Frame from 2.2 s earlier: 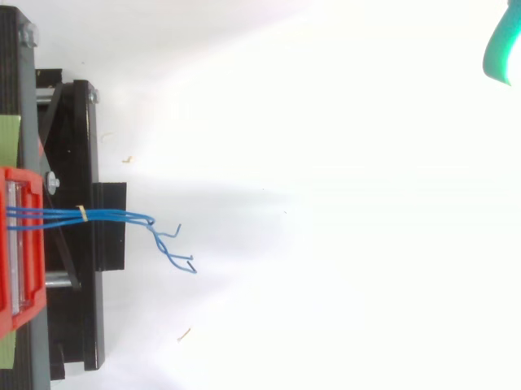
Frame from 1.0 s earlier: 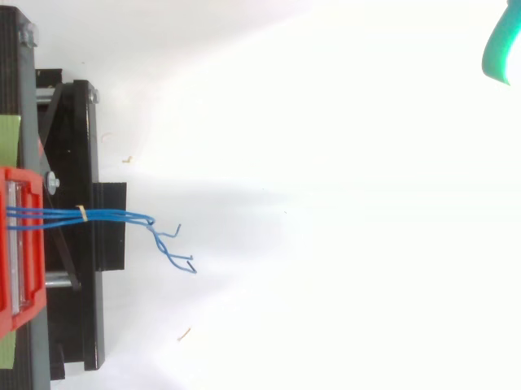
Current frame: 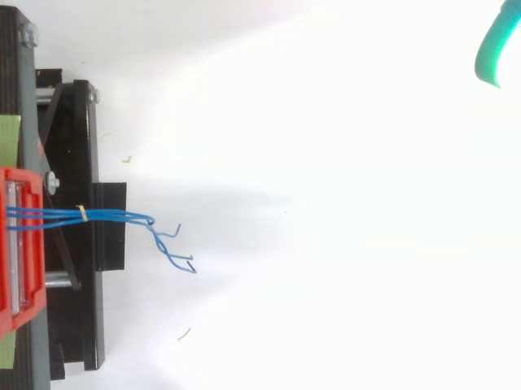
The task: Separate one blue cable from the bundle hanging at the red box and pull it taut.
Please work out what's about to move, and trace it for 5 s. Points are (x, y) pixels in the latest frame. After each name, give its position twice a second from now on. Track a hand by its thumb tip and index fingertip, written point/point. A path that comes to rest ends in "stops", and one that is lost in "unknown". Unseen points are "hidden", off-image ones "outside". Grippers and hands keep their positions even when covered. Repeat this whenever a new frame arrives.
robot hand with glowing fingertips: (519, 183)/(507, 88) (519, 171)/(409, 89) (443, 176)/(337, 110) (379, 168)/(284, 124) (326, 150)/(245, 134) (213, 182)/(157, 177) (196, 194)/(139, 187) (180, 205)/(121, 197) (163, 217)/(103, 207) (150, 252)/(91, 228) (150, 254)/(94, 240)

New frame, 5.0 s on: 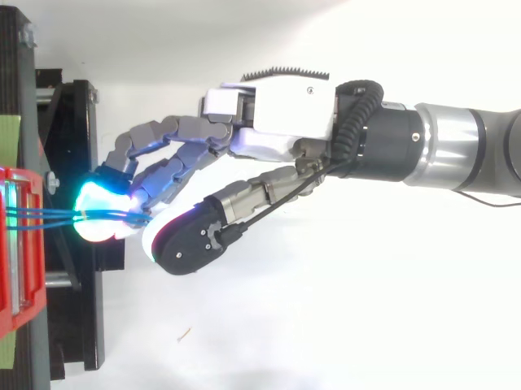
plain blue cable: (110, 216) (112, 218) (113, 219) (114, 221) (115, 223) (119, 221) (121, 220) (122, 219) (131, 216) (143, 212) (153, 209)
blue cable with pale tape: (107, 211) (110, 214) (111, 215) (112, 217) (112, 219) (116, 216) (119, 216) (120, 214) (128, 211) (140, 206) (151, 201)
blue cable with yellow tape: (99, 219) (102, 221) (103, 223) (103, 224) (104, 226) (108, 224) (110, 223) (111, 222) (119, 219) (131, 215) (142, 212)
robot hand with glowing fingertips: (150, 254)/(94, 240) (151, 266)/(89, 259) (148, 265)/(90, 261) (146, 264)/(91, 264) (144, 263)/(92, 266) (135, 254)/(92, 263) (129, 251)/(95, 264) (126, 252)/(101, 264) (130, 250)/(116, 263) (134, 246)/(129, 257) (137, 243)/(136, 251)

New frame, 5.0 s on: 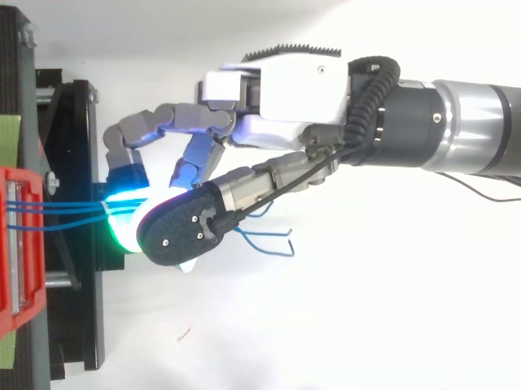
blue cable with pale tape: (151, 202) (150, 200) (154, 198) (156, 197) (155, 198) (155, 199) (151, 206) (147, 208) (146, 203) (146, 202) (140, 205)
blue cable with yellow tape: (142, 212) (143, 210) (145, 208) (145, 208) (144, 211) (145, 213) (134, 234) (124, 246) (123, 239) (114, 262) (90, 289)
robot hand with glowing fingertips: (136, 243)/(135, 251) (138, 243)/(140, 248) (134, 237)/(139, 245) (136, 236)/(138, 244) (133, 233)/(133, 241) (129, 230)/(129, 239) (146, 255)/(132, 245) (149, 261)/(134, 247) (131, 236)/(133, 243) (145, 262)/(134, 244) (167, 288)/(140, 246)

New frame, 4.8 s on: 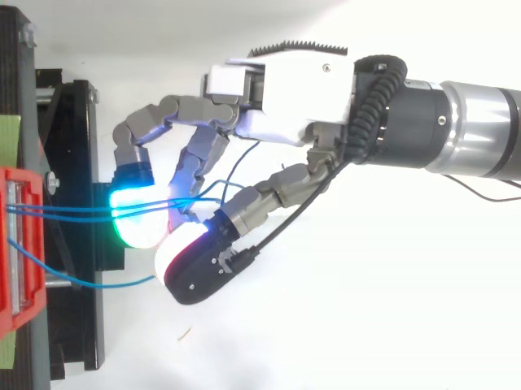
plain blue cable: (147, 212) (138, 206) (140, 203) (139, 205) (138, 207) (137, 209) (135, 216) (134, 223) (133, 235) (131, 247) (129, 253)
blue cable with pale tape: (142, 206) (134, 203) (137, 198) (136, 200) (134, 201) (133, 204) (133, 210) (132, 216) (133, 223) (134, 230) (131, 235)
blue cable with yellow tape: (99, 286) (71, 297) (74, 295) (78, 294) (82, 293) (85, 292) (84, 293) (82, 294) (80, 297) (78, 299) (77, 301)
robot hand with glowing fingertips: (163, 284)/(141, 247) (175, 297)/(138, 243) (129, 227)/(136, 240) (128, 223)/(134, 239) (127, 219)/(132, 237) (128, 220)/(131, 237) (140, 245)/(136, 243) (151, 269)/(141, 248) (153, 272)/(141, 250) (156, 275)/(140, 252) (160, 279)/(142, 253)

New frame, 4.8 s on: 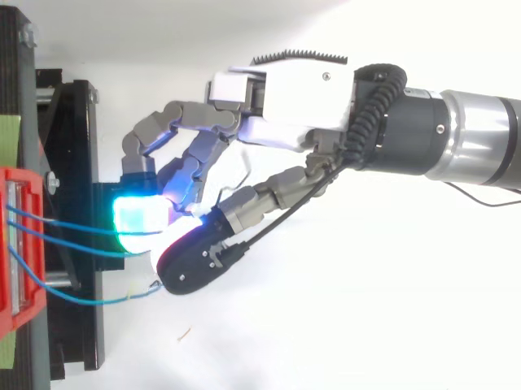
plain blue cable: (130, 254) (127, 250) (126, 246) (126, 243) stops
blue cable with pale tape: (134, 234) (127, 237) (123, 237) (122, 237) (120, 241) (118, 245) (115, 250) (105, 261) (96, 271) (98, 270) (100, 268)
robot hand with glowing fingertips: (157, 277)/(140, 253) (164, 283)/(144, 253) (160, 279)/(145, 255) (154, 276)/(146, 256) (156, 281)/(148, 257) (157, 283)/(151, 259) (160, 287)/(153, 260) (172, 299)/(155, 261) (169, 287)/(155, 261) (152, 269)/(153, 263) (152, 278)/(153, 264)

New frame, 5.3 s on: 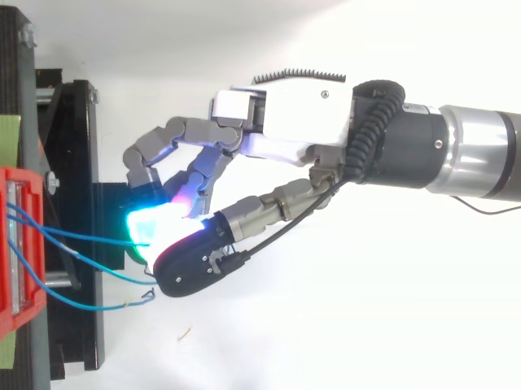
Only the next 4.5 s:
plain blue cable: (122, 242) (133, 242) (161, 232) (189, 222) (196, 230) (198, 241) stops
blue cable with pale tape: (100, 267) (100, 266) (103, 252) (105, 237) (107, 240) (109, 246) stops
blue cable with yellow tape: (72, 305) (80, 301) (78, 309) (76, 317) stops
robot hand with glowing fingertips: (152, 279)/(154, 264) (168, 278)/(169, 262) (208, 264)/(209, 251) (248, 251)/(249, 240) (254, 262)/(254, 247) (252, 276)/(252, 255) stops

